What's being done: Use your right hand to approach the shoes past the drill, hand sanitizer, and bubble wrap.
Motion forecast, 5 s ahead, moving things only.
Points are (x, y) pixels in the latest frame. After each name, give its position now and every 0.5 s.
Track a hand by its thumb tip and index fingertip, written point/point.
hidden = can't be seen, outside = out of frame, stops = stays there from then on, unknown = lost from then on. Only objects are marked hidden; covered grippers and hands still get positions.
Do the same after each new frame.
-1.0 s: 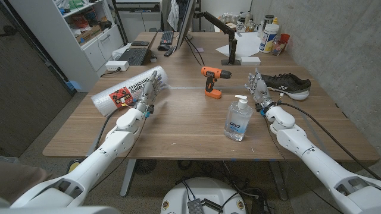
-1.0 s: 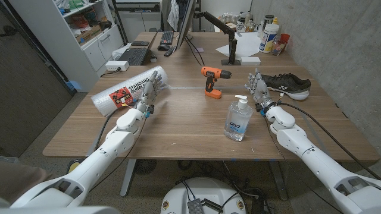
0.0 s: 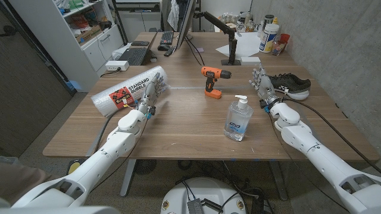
right robot hand: (260, 65)/(254, 70) (265, 58)/(261, 62) (267, 54)/(266, 59) (267, 53)/(269, 56) (264, 54)/(270, 54) (261, 56)/(269, 53) (258, 58)/(269, 52) (256, 61)/(269, 52) (254, 62)/(269, 52) (257, 63)/(271, 52) (261, 64)/(274, 54)
gloved human hand: outside outside outside outside outside outside outside outside (5, 42)/(11, 49) (16, 45)/(22, 50) (27, 47)/(32, 50)

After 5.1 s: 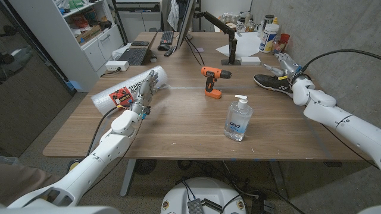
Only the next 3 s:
right robot hand: (261, 64)/(275, 55) (266, 66)/(278, 56) (268, 68)/(281, 59) (270, 70)/(283, 62) (270, 73)/(284, 64) (271, 75)/(285, 66) (271, 77)/(285, 68)
gloved human hand: (28, 47)/(33, 51) (37, 51)/(41, 54) (42, 53)/(46, 58) (48, 56)/(50, 61) (49, 57)/(52, 62) (51, 59)/(53, 63) (52, 60)/(55, 64)

